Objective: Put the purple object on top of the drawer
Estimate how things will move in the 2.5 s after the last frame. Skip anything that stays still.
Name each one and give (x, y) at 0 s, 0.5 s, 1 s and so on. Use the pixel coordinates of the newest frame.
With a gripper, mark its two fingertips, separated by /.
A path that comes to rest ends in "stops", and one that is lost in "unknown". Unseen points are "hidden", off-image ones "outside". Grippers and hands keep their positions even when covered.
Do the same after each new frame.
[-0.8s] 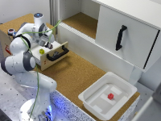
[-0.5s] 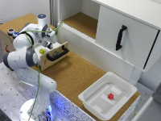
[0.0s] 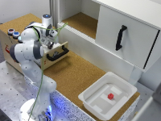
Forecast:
small dark purple object: (50, 47) (50, 46) (49, 46) (48, 39) hidden hidden
gripper: (53, 45)/(46, 41) (54, 45)/(48, 42) (52, 44)/(49, 43) (50, 36)/(47, 35) (42, 26)/(39, 26) (39, 25)/(36, 26)

